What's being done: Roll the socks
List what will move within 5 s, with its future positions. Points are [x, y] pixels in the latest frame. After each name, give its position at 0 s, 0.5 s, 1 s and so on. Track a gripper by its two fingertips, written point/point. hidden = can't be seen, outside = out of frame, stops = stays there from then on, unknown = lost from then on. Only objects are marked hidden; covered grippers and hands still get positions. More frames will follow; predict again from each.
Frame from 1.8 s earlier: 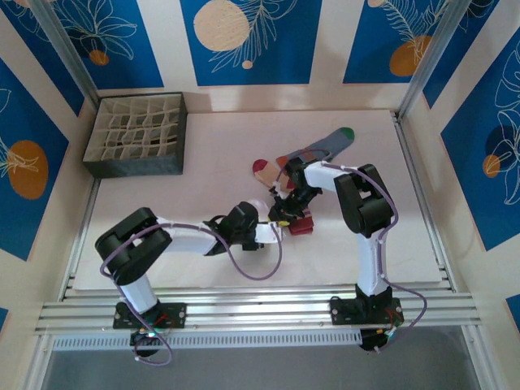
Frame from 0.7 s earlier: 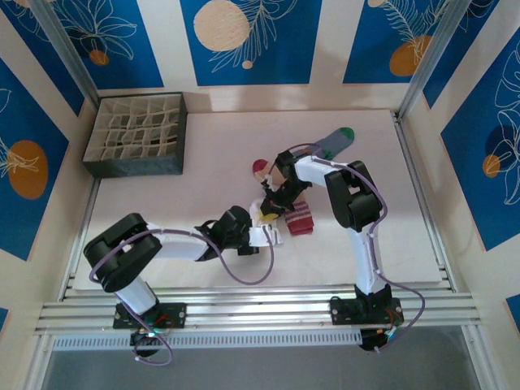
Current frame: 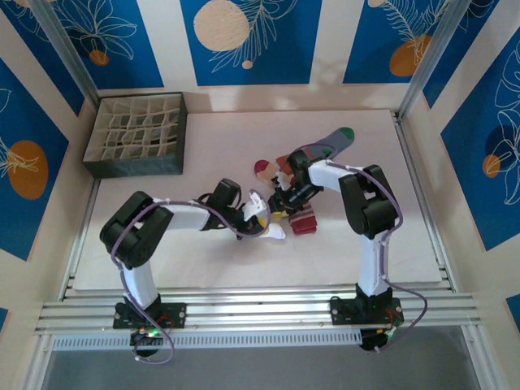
robot's left gripper: [267, 230]/[267, 230] [265, 227]/[265, 228] [264, 225]/[265, 226] [252, 221]/[255, 227] [262, 225]/[263, 236] [267, 225]/[268, 228] [269, 222]/[269, 222] [270, 219]/[270, 220] [260, 220]/[262, 225] [266, 220]/[268, 235] [268, 224]/[268, 224]
robot's right gripper: [268, 214]/[273, 216] [270, 215]/[277, 216] [271, 223]/[272, 223] [269, 221]/[270, 222] [271, 222]/[271, 222] [271, 223]/[274, 223] [274, 211]/[283, 212] [271, 215]/[280, 217] [273, 217]/[275, 217] [274, 217]/[274, 217] [271, 217]/[282, 219]

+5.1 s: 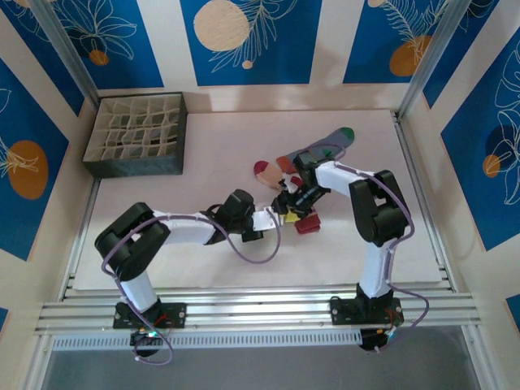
white sock: [269, 218] [262, 215] [261, 214] [260, 215] [261, 218] [263, 216] [265, 211] [265, 212] [263, 212] stops
robot's left gripper: [268, 224]/[268, 224] [262, 219]/[262, 219] [262, 212]/[262, 212] [254, 214]/[258, 222] [260, 213]/[263, 227] [263, 216]/[263, 216] [262, 215]/[262, 215] [260, 213]/[260, 213] [259, 211]/[259, 211] [260, 210]/[260, 210] [253, 208]/[255, 210]
robot's right gripper: [273, 217]/[285, 219] [272, 206]/[283, 208] [267, 211]/[275, 212] [267, 211]/[271, 212] [267, 212]/[272, 212] [266, 212]/[277, 213] [277, 194]/[288, 193] [276, 226]/[282, 210] [270, 216]/[272, 198] [268, 218]/[266, 203] [266, 215]/[266, 213]

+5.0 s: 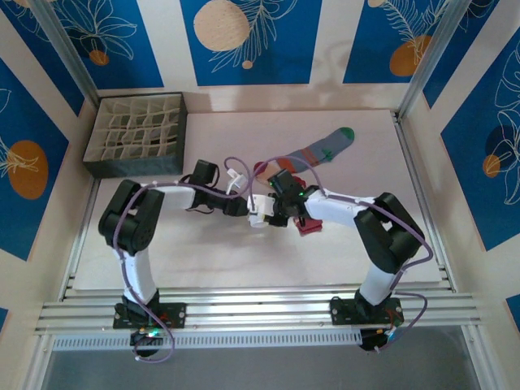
white sock: [259, 213] [263, 197] [262, 193] [261, 189] [260, 187] [257, 186] [252, 180] [249, 174] [248, 170] stops
robot's left gripper: [253, 207]/[255, 210] [250, 189]/[253, 199] [255, 180]/[256, 193] [258, 180]/[258, 181] [257, 178]/[257, 178] [254, 177]/[254, 177] [249, 172]/[249, 172] [245, 166]/[250, 173] [249, 161]/[252, 172] [250, 162]/[253, 172] [251, 159]/[251, 161]
robot's right gripper: [266, 215]/[266, 213] [267, 200]/[268, 198] [264, 194]/[265, 193] [262, 193]/[262, 192] [265, 187]/[272, 177] [249, 194]/[256, 182] [239, 197]/[246, 187] [238, 192]/[240, 187] [234, 190]/[235, 186] [231, 191]/[233, 187] [231, 186]/[232, 181]

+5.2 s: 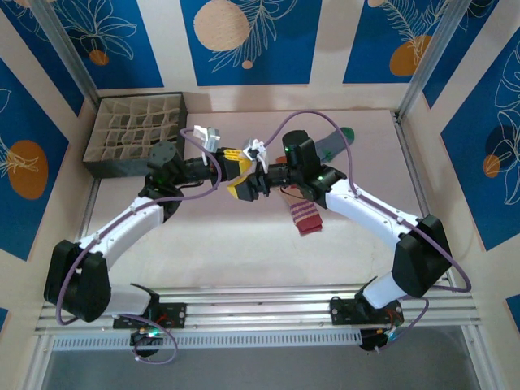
white sock: [247, 167] [206, 154] [166, 141] [204, 170] [218, 182] [214, 177] [218, 178] [221, 180] [222, 180] [215, 180] [191, 184]
gray divided organizer box: [137, 134] [137, 134] [137, 134] [170, 154] [194, 170] [197, 172] [200, 170] [202, 169] [202, 169] [195, 169] [169, 171]
robot's left gripper: [250, 159]/[250, 161] [197, 122]/[199, 123] [163, 123]/[165, 124] [206, 154]/[208, 155] [215, 162]/[217, 163] [211, 157]/[213, 158] [216, 164]/[218, 165] [221, 162]/[223, 163] [218, 161]/[230, 172] [201, 144]/[215, 152] [191, 150]/[204, 156]
robot's right gripper: [228, 188]/[232, 176] [245, 168]/[257, 159] [256, 164]/[269, 160] [260, 168]/[273, 167] [248, 177]/[261, 178] [238, 179]/[249, 180] [241, 175]/[251, 176] [244, 171]/[254, 172] [244, 171]/[253, 172] [234, 173]/[243, 174] [212, 177]/[224, 176]

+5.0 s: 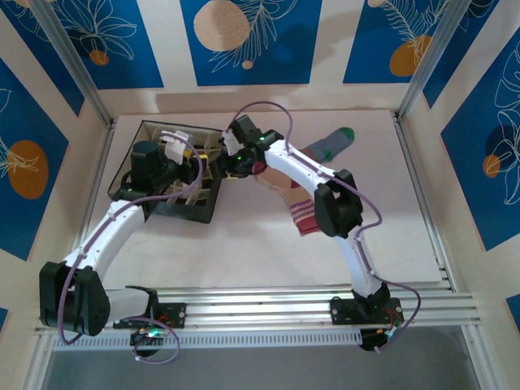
beige and red striped sock: [292, 196] [290, 196] [284, 196] [277, 197] stops
robot's left gripper: [191, 151]/[205, 157] [232, 180]/[241, 188] [256, 208]/[261, 220] [272, 229]/[272, 245] [278, 229]/[277, 238] [276, 236]/[276, 236] [274, 226]/[274, 226] [273, 229]/[273, 229] [271, 227]/[271, 227] [266, 222]/[267, 225] [274, 225]/[273, 234]
robot's right gripper: [213, 176]/[225, 176] [302, 197]/[313, 201] [271, 215]/[280, 216] [285, 212]/[295, 215] [281, 213]/[290, 216] [278, 214]/[287, 216] [276, 220]/[284, 222] [273, 226]/[282, 227] [279, 230]/[286, 231] [284, 228]/[287, 229] [286, 229]/[288, 229]

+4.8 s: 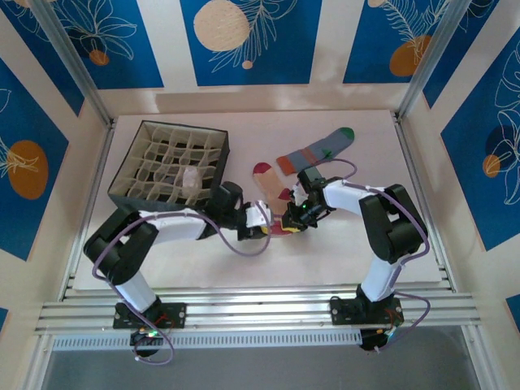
beige and red striped sock: [275, 200] [278, 202] [281, 205] [283, 206] [282, 206] [283, 207] [282, 211] stops
robot's left gripper: [269, 221]/[270, 230] [274, 227]/[273, 236] [278, 234]/[278, 234] [279, 236]/[279, 236] [275, 229]/[275, 229] [275, 226]/[275, 226] [264, 229]/[266, 232] [263, 225]/[264, 238] [271, 232]/[271, 239] [277, 234]/[277, 234] [278, 234]/[278, 234]
robot's right gripper: [285, 228]/[287, 229] [287, 229]/[289, 230] [286, 222]/[297, 224] [282, 227]/[288, 229] [279, 228]/[287, 230] [278, 231]/[285, 232] [274, 235]/[274, 235] [273, 238]/[273, 238] [275, 237]/[275, 237] [277, 233]/[285, 235] [284, 237]/[286, 238]

